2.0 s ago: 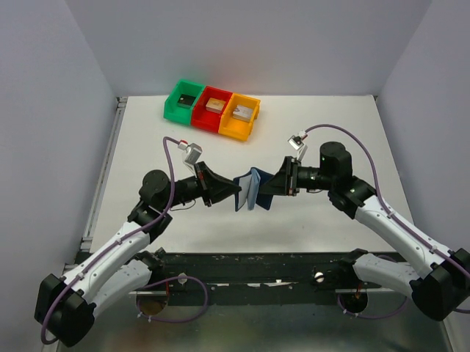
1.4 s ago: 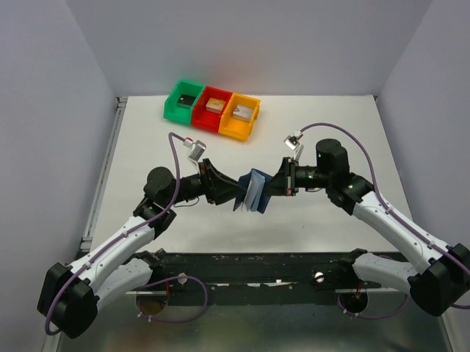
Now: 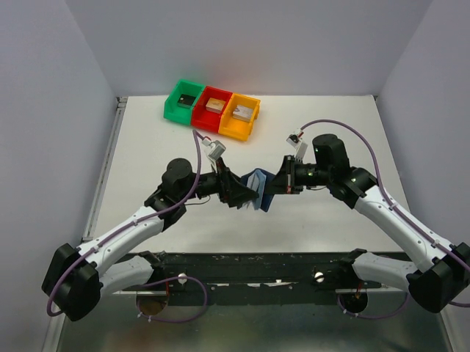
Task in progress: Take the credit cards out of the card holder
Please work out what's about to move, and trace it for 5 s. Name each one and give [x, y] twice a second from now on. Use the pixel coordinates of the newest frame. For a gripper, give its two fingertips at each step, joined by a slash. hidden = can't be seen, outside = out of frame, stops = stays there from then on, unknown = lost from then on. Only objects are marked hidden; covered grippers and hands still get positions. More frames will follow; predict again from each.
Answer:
robot's left gripper: [251, 184]/[260, 193] [250, 185]/[259, 193] [248, 182]/[257, 192] [246, 183]/[254, 193] [246, 184]/[252, 192] [246, 184]/[255, 193] [247, 186]/[256, 195] [249, 187]/[255, 193] [248, 188]/[250, 191] [244, 192]/[245, 193] [242, 190]/[242, 190]
robot's right gripper: [263, 191]/[263, 191] [264, 191]/[264, 191] [264, 190]/[264, 190] [260, 190]/[260, 190] [259, 189]/[259, 189] [260, 189]/[260, 189] [260, 189]/[260, 189] [260, 190]/[260, 190] [262, 190]/[262, 190] [260, 191]/[266, 191] [266, 184]/[281, 180]

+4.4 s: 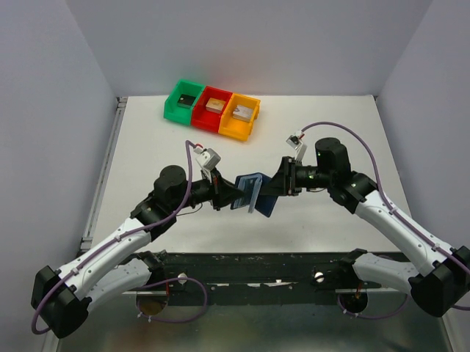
blue card holder: [254, 193] [254, 193] [257, 196] [263, 203] [263, 204] [254, 207] [249, 213] [248, 212] stops
black credit card: [247, 191] [247, 191] [249, 193] [252, 200] [252, 202] [245, 205] [240, 210] [239, 210] stops
robot's left gripper: [245, 192]/[246, 192] [242, 191]/[243, 191] [245, 194]/[245, 194] [249, 200]/[249, 200] [246, 193]/[251, 205] [211, 185]/[232, 192] [216, 196]/[232, 202] [219, 198]/[235, 203] [219, 198]/[235, 203] [224, 201]/[230, 201] [221, 199]/[226, 199]
robot's right gripper: [260, 191]/[265, 191] [264, 187]/[278, 184] [266, 179]/[282, 172] [266, 190]/[271, 183] [265, 192]/[265, 192] [257, 197]/[257, 197] [252, 204]/[252, 204] [247, 201]/[251, 201] [252, 192]/[262, 189] [241, 201]/[244, 201] [242, 223]/[246, 223]

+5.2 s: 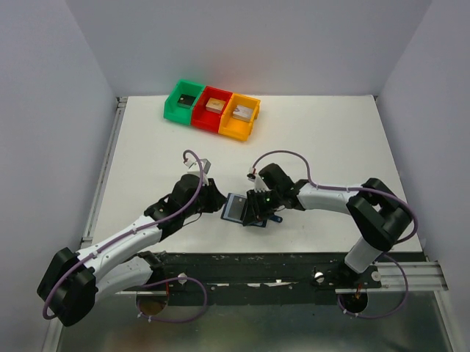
robot's left gripper: [222, 198]/[227, 198] [222, 198]/[227, 198] [232, 199]/[233, 199] stops
robot's right gripper: [244, 224]/[247, 223] [250, 220]/[255, 219] [243, 198]/[248, 198] [242, 197]/[248, 198] [244, 201]/[250, 201] stops

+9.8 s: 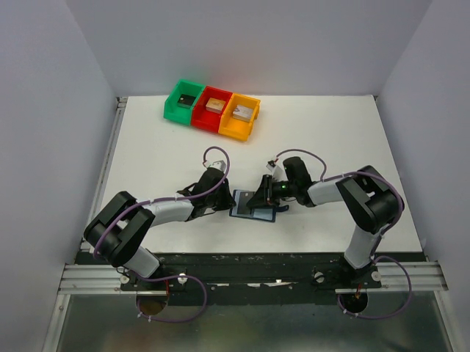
black credit card: [246, 203] [245, 202] [245, 201] [245, 201] [247, 202] [249, 202] [252, 202] [255, 201] [259, 199] [262, 197] [267, 193]
robot's left gripper: [235, 203]/[235, 203] [236, 203]/[236, 203] [236, 202]/[236, 202] [236, 202]/[236, 202] [236, 202]/[236, 202] [236, 202]/[236, 202] [235, 203]/[235, 203] [235, 204]/[235, 204] [233, 204]/[233, 204] [232, 204]/[232, 204] [227, 195]/[242, 193]
robot's right gripper: [247, 204]/[250, 206] [244, 202]/[248, 204] [239, 201]/[242, 204] [239, 202]/[242, 204] [242, 204]/[245, 206] [246, 205]/[249, 207] [250, 203]/[252, 205] [253, 204]/[254, 205] [255, 205]/[255, 205] [265, 199]/[265, 199] [275, 191]/[275, 191]

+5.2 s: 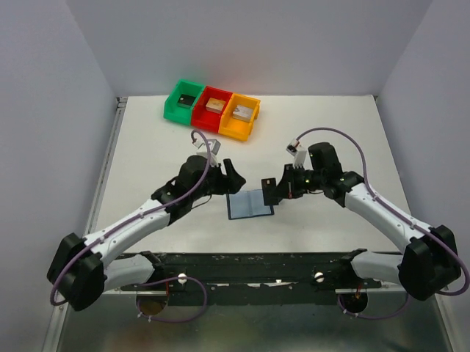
black credit card: [269, 191] [247, 213] [242, 222] [242, 221] [227, 201] [190, 154] [182, 149] [182, 157] stops
robot's left gripper: [227, 179]/[245, 179] [228, 189]/[234, 201] [235, 205]/[236, 212] [238, 214]/[238, 214] [218, 179]/[218, 179] [183, 149]/[183, 149] [174, 142]/[174, 142] [172, 154]/[175, 152] [158, 153]/[168, 145] [169, 165]/[190, 155] [209, 191]/[227, 186]
robot's right gripper: [271, 195]/[271, 195] [249, 220]/[249, 220] [247, 224]/[247, 224] [246, 224]/[246, 224] [260, 188]/[268, 181] [263, 195]/[273, 191] [260, 199]/[269, 195] [259, 197]/[268, 193] [262, 196]/[273, 192] [269, 193]/[284, 191] [276, 203]/[289, 203]

